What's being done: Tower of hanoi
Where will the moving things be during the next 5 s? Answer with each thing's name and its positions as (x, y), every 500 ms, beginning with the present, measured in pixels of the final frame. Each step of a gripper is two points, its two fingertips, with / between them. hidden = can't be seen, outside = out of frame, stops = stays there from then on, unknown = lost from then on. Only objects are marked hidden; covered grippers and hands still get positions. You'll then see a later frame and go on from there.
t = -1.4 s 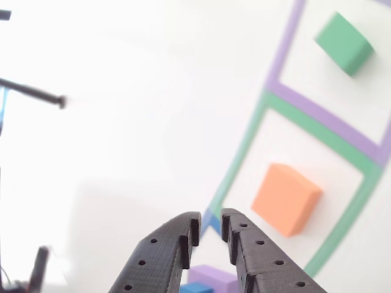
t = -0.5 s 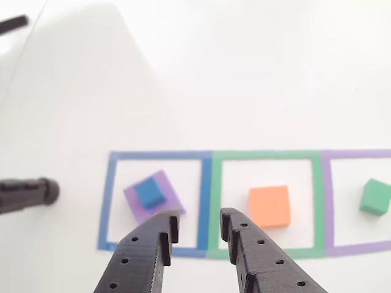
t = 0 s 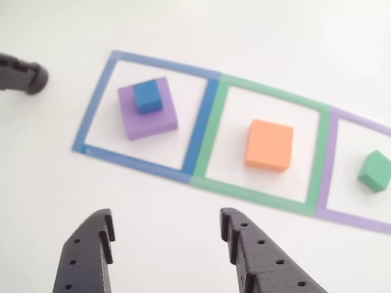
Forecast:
small blue cube: (147, 97) (147, 136) (148, 175) (148, 214) (141, 235) (171, 235) (180, 233) (185, 229) (189, 225) stops
orange block: (269, 145) (295, 192) (321, 240) (346, 287) (370, 292) (390, 292) (390, 292) hidden hidden hidden (258, 275)
black robot gripper: (107, 211)/(225, 211) (75, 217)/(225, 211) (42, 222)/(225, 211) (10, 228)/(225, 211) (10, 228)/(225, 211) (10, 228)/(225, 211) (43, 219)/(225, 211) (89, 216)/(226, 211) (135, 212)/(227, 211) (154, 211)/(227, 211) (154, 211)/(227, 211)

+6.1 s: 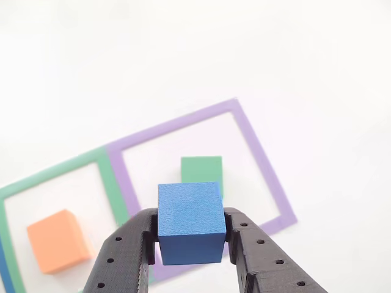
small blue cube: (191, 223) (191, 223) (191, 223) (191, 223) (191, 223) (187, 214) (166, 244) (177, 251) (245, 113) (276, 92) (307, 118)
orange block: (59, 242) hidden hidden hidden hidden hidden hidden (27, 292) (123, 153) (151, 121) (146, 155)
black robot gripper: (154, 211)/(227, 211) (154, 211)/(227, 211) (154, 211)/(227, 211) (154, 211)/(227, 211) (154, 211)/(227, 211) (133, 210)/(225, 211) (60, 217)/(225, 211) (114, 211)/(225, 211) (191, 213)/(225, 211) (160, 215)/(225, 211) (30, 223)/(225, 211)

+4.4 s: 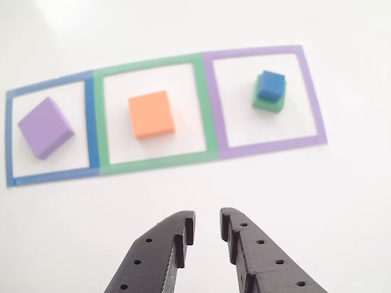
small blue cube: (271, 86) (299, 114) (340, 136) (356, 168) (376, 153) hidden hidden hidden hidden (354, 215) (350, 182)
orange block: (152, 115) (147, 148) (143, 183) (134, 226) (135, 217) (147, 225) (156, 224) (164, 218) (166, 217) stops
black robot gripper: (191, 213)/(225, 211) (34, 222)/(225, 211) (13, 227)/(225, 211) (9, 229)/(225, 211) (9, 229)/(225, 211) (9, 229)/(225, 211) (40, 223)/(226, 211) (91, 214)/(227, 211) (102, 211)/(228, 211) stops

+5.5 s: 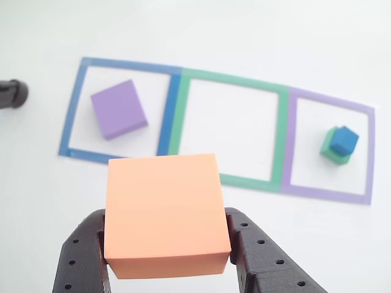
small blue cube: (344, 141) (390, 170) hidden hidden hidden hidden hidden hidden hidden (300, 119) (219, 75)
orange block: (167, 217) (167, 217) (167, 217) (167, 217) (167, 217) (167, 217) (162, 224) (158, 250) (121, 204) (47, 137) hidden
black robot gripper: (103, 211)/(229, 211) (103, 211)/(229, 211) (103, 211)/(229, 211) (103, 211)/(229, 211) (103, 211)/(229, 211) (103, 211)/(229, 211) (77, 214)/(226, 211) (92, 214)/(225, 211) (158, 212)/(225, 211) (191, 213)/(225, 211) (154, 211)/(225, 211)

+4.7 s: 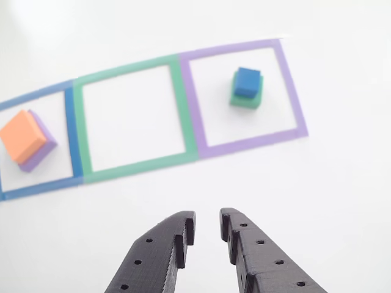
small blue cube: (247, 82) (200, 70) (177, 131) (155, 191) (150, 227) (180, 225) (191, 219) stops
orange block: (23, 137) hidden hidden hidden hidden hidden hidden hidden hidden (21, 142) (36, 122)
black robot gripper: (191, 213)/(225, 211) (129, 210)/(225, 211) (90, 215)/(225, 211) (52, 220)/(225, 211) (47, 219)/(225, 211) (95, 212)/(225, 211) (153, 211)/(228, 211) stops

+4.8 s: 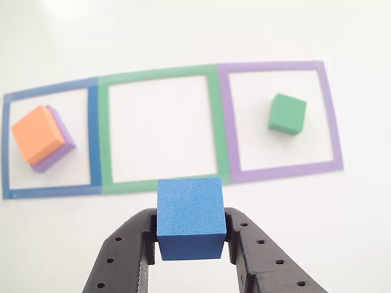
small blue cube: (191, 219) (191, 219) (191, 219) (191, 219) (191, 219) (182, 234) (143, 256) (105, 216) (78, 165) (53, 179) (23, 212)
orange block: (38, 135) (34, 104) hidden hidden hidden hidden hidden hidden hidden hidden hidden
black robot gripper: (153, 211)/(228, 211) (153, 211)/(228, 211) (153, 211)/(228, 211) (153, 211)/(228, 211) (153, 211)/(228, 211) (116, 211)/(226, 211) (93, 212)/(225, 211) (150, 213)/(225, 211) (191, 213)/(225, 211) (138, 212)/(225, 211) (82, 213)/(225, 211)

